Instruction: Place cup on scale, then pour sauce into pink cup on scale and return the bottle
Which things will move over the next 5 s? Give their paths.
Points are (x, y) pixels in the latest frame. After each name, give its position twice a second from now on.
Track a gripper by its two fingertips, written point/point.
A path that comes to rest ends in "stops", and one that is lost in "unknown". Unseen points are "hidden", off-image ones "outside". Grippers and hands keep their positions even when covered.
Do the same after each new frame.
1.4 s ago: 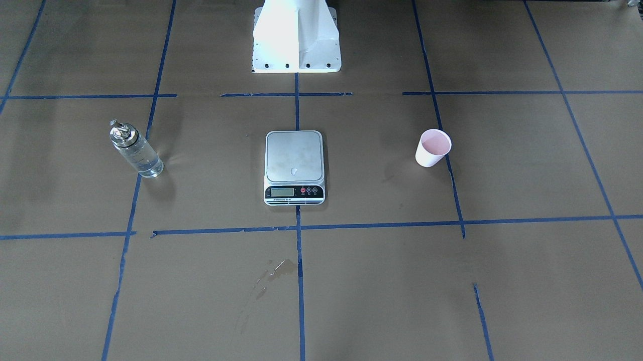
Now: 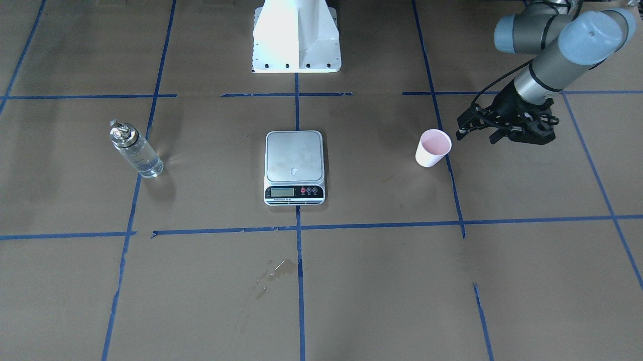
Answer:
pink cup: (433, 147) (433, 147) (433, 147) (432, 147) (408, 147) (345, 137) (313, 136) (301, 140) (291, 144) stops
robot's left gripper: (491, 141)/(459, 137) (473, 145)/(442, 142) (459, 148)/(433, 145) (445, 149)/(442, 148) (427, 145)/(426, 145) (359, 135)/(357, 135) (313, 134)/(312, 134) (308, 139)/(307, 139) (307, 142)/(306, 142) (309, 144)/(307, 144) (317, 137)/(291, 135)

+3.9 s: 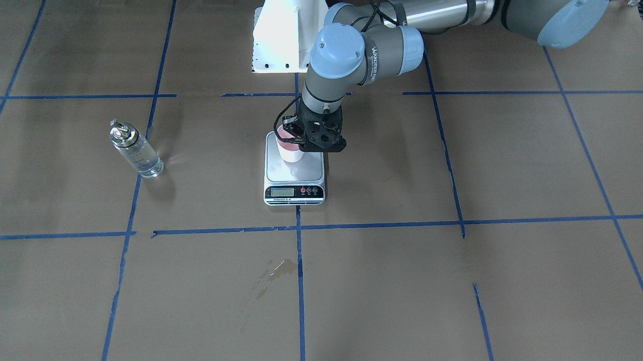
robot's left gripper: (307, 141)/(306, 141) (309, 144)/(307, 144) (316, 139)/(293, 138) (331, 133)/(304, 130) (376, 144)/(347, 142) (427, 154)/(397, 151) (474, 163)/(443, 157) (532, 174)/(497, 165) (549, 176)/(511, 167) stops
robot's right gripper: outside outside outside (4, 109)/outside (65, 105)/(30, 120) (133, 106)/(101, 119) (160, 110)/(126, 119) (154, 123)/(119, 130) (160, 131)/(124, 137) (163, 137)/(127, 142) (164, 139)/(128, 144)

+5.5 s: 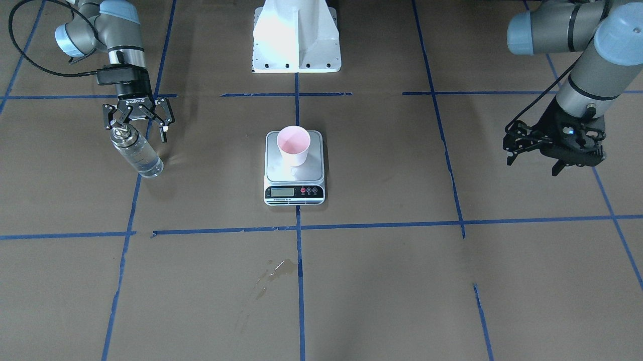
clear glass bottle with metal spout: (137, 150) (137, 150) (137, 150) (137, 151) (138, 151) (143, 151) (157, 148) (175, 145) (197, 141) (217, 138) (221, 138)
robot's left gripper: (553, 172)/(512, 162) (556, 172)/(514, 162) (556, 170)/(514, 160) (559, 170)/(517, 160) (566, 169)/(522, 159) (569, 168)/(525, 159) (577, 167)/(532, 158) (581, 164)/(536, 155) stops
robot's right gripper: (164, 145)/(127, 150) (161, 152)/(124, 156) (163, 157)/(126, 161) (162, 162)/(125, 165) (164, 165)/(129, 168) (160, 168)/(134, 170) (165, 165)/(137, 168) (208, 162)/(180, 166) (224, 160)/(196, 163) (232, 159)/(204, 161) (232, 158)/(204, 158)

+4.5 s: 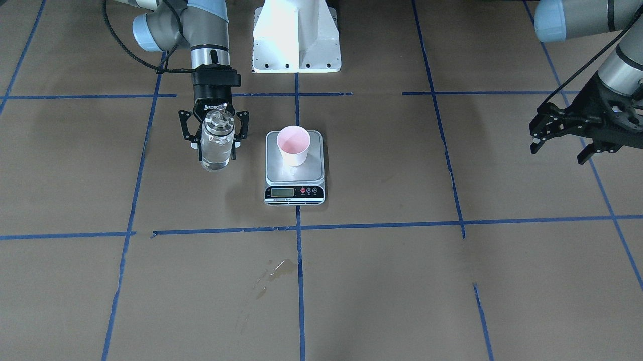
robot's right gripper: (233, 159)/(204, 161) (232, 158)/(204, 159) (235, 157)/(208, 155) (226, 156)/(204, 151) (220, 152)/(204, 146) (216, 152)/(206, 146) (212, 154)/(206, 147) stops

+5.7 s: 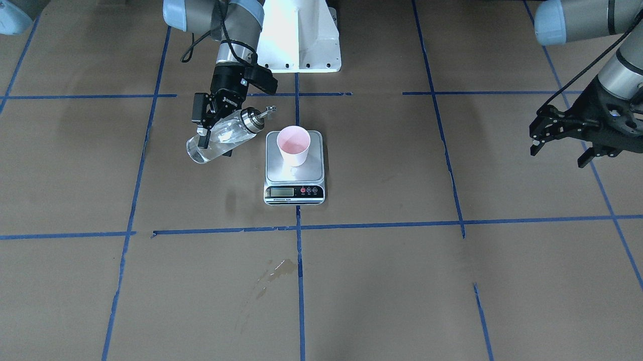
clear glass bottle with metal spout: (226, 134) (207, 134) (187, 134) (167, 137) (147, 140) stops
robot's right gripper: (226, 155)/(205, 149) (226, 155)/(198, 150) (188, 155)/(161, 153) (156, 160)/(131, 159) (155, 161)/(129, 160) (159, 159)/(134, 158) (161, 158)/(136, 157) (167, 154)/(132, 152) (170, 148)/(135, 147) (165, 133)/(129, 134) (153, 119)/(117, 121)

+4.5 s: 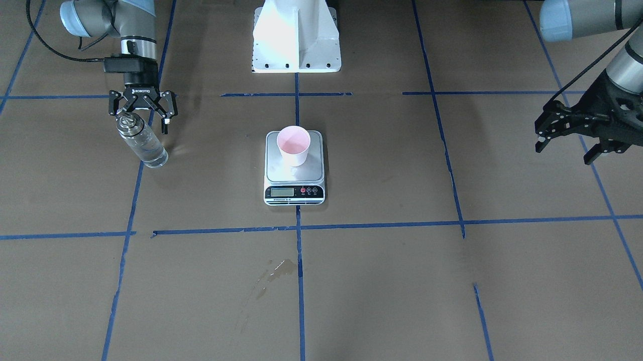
robot's left gripper: (584, 161)/(538, 150) (589, 160)/(543, 149) (589, 160)/(543, 149) (589, 163)/(543, 152) (597, 171)/(553, 157) outside/(625, 163) outside outside outside outside outside
robot's right gripper: (165, 134)/(129, 134) (154, 120)/(118, 121) (117, 114)/(81, 116) (88, 124)/(50, 126) (52, 135)/(11, 140) outside outside outside outside outside outside

